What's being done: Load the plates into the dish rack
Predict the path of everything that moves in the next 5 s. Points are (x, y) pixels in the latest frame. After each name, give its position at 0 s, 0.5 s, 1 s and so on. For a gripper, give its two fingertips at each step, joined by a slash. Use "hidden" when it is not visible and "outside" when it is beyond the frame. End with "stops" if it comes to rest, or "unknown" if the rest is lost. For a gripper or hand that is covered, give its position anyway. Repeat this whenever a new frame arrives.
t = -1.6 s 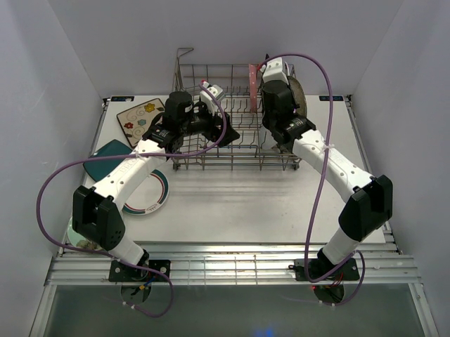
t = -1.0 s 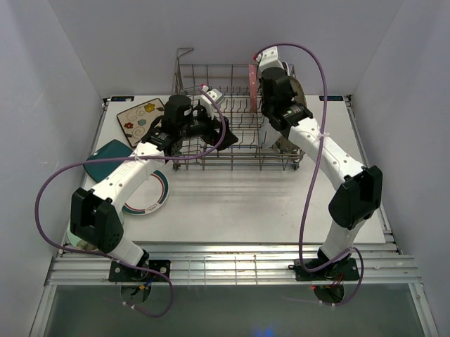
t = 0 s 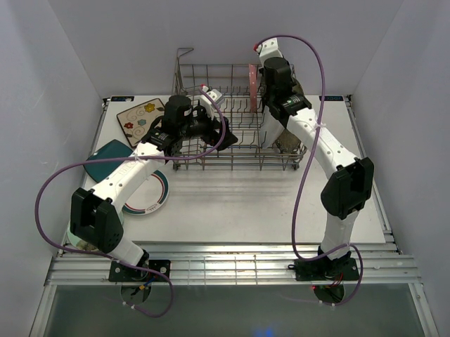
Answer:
robot's left gripper: (222, 126)/(237, 139) (222, 125)/(237, 139) (222, 125)/(236, 139) (219, 126)/(234, 140) (205, 119)/(224, 134) (176, 125)/(200, 138) (162, 132)/(187, 142) (154, 128)/(180, 137) (140, 127)/(167, 131) (122, 127)/(147, 128) (130, 131)/(152, 135)
robot's right gripper: (285, 74)/(288, 73) (282, 74)/(289, 72) (278, 76)/(294, 71) (266, 75)/(292, 67) (266, 97)/(293, 89) (257, 133)/(280, 125) (253, 150)/(273, 140) (242, 134)/(261, 123) (240, 141)/(259, 128) (241, 149)/(259, 136) (244, 155)/(262, 141)

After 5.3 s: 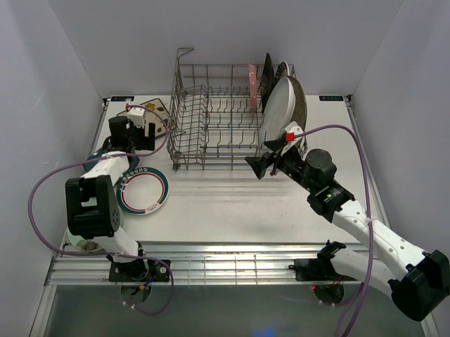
square cream plate with flowers: (144, 123) (144, 123) (144, 123) (144, 123) (144, 123) (144, 121) (145, 118) (145, 117) (145, 117) (142, 114) (134, 112)
robot's left gripper: (132, 136)/(153, 139) (129, 132)/(150, 139) (131, 134)/(147, 148) (133, 138)/(145, 153) (130, 132)/(142, 147) (132, 130)/(142, 144) (133, 131)/(141, 142) (137, 138)/(139, 141) (137, 139)/(137, 140) (134, 136)/(135, 137) (126, 132)/(127, 133)

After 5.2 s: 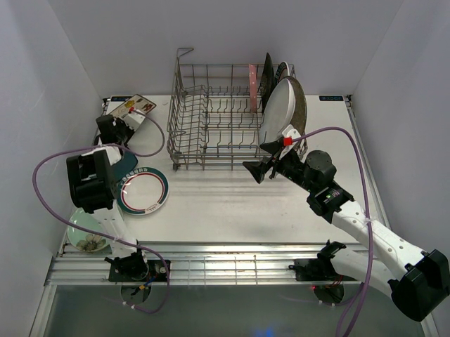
square cream plate with flowers: (131, 112) (125, 112) (122, 112) (120, 113) (121, 115) (123, 119) (127, 126) (133, 137) (137, 149) (137, 157) (137, 162)
robot's left gripper: (124, 129)/(125, 130) (122, 125)/(123, 126) (122, 122)/(123, 122) (118, 109)/(119, 109) (116, 97)/(117, 97) (119, 97)/(119, 97) (124, 114)/(124, 114) (130, 133)/(131, 133) (139, 160)/(140, 161) (140, 176)/(141, 176) (142, 187)/(143, 187)
robot's right gripper: (243, 162)/(259, 145) (243, 162)/(259, 146) (243, 162)/(259, 146) (242, 162)/(258, 146) (242, 162)/(258, 146) (241, 164)/(256, 148) (239, 166)/(253, 149) (229, 170)/(240, 153) stops

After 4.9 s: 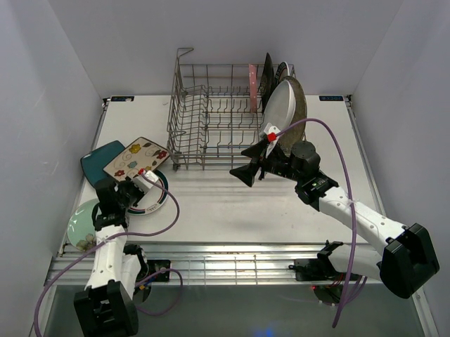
white oval plate: (277, 116) (277, 116) (277, 116) (277, 117) (277, 117) (277, 117) (277, 117) (277, 118) (277, 119) (277, 119) (276, 126)
robot's left gripper: (141, 182)/(142, 183) (143, 189)/(144, 189) (138, 183)/(150, 195) (136, 180)/(151, 197) (141, 175)/(155, 191) (134, 177)/(149, 192) (133, 178)/(147, 192) (133, 180)/(142, 188) (135, 182)/(142, 189) (135, 181)/(137, 183) (135, 178)/(137, 179)

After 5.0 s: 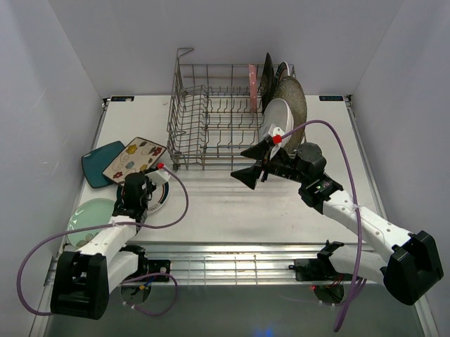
square cream plate with flowers: (134, 161) (135, 157) (125, 148) (116, 134) (111, 119) (112, 101) (137, 84) (162, 73) (188, 68) (207, 67) (224, 71)
robot's left gripper: (135, 178)/(137, 179) (136, 169)/(137, 170) (122, 158)/(125, 160) (115, 138)/(117, 139) (111, 112)/(114, 112) (109, 85)/(112, 85) (132, 62)/(135, 63) (159, 47)/(161, 48) (192, 49)/(194, 50) (207, 48)/(210, 48) (223, 51)/(225, 51)
robot's right gripper: (230, 172)/(240, 153) (230, 172)/(240, 153) (230, 172)/(240, 154) (231, 172)/(240, 153) (231, 171)/(240, 153) (231, 169)/(242, 151) (233, 168)/(244, 150) (233, 166)/(245, 149) (234, 163)/(248, 148) (245, 158)/(261, 146) (252, 156)/(270, 146)

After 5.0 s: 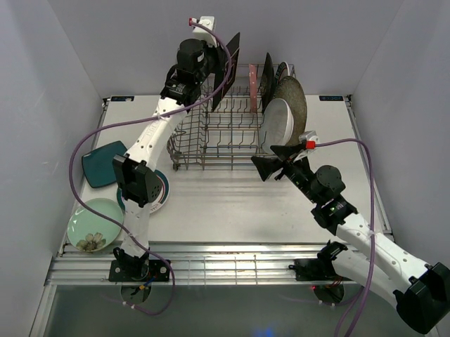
square cream plate with flowers: (226, 72) (234, 72) (239, 78) (242, 78) (245, 75) (249, 78) (252, 79) (249, 77) (248, 77) (246, 74) (245, 72)
robot's left gripper: (224, 52)/(226, 52) (231, 53)/(234, 53) (240, 56)/(243, 56) (242, 62)/(244, 62) (246, 58)/(249, 58) (252, 62)/(255, 62) (252, 66)/(255, 66) (249, 63)/(252, 63) (249, 63)/(252, 63) (249, 61)/(251, 61) (248, 59)/(250, 59)
robot's right gripper: (252, 156)/(270, 146) (250, 155)/(267, 146) (251, 157)/(269, 147) (255, 156)/(272, 147) (256, 156)/(274, 147) (259, 158)/(277, 148) (260, 159)/(279, 149) (260, 159)/(279, 149) (261, 159)/(280, 149) (263, 159)/(282, 150) (267, 161)/(286, 151)

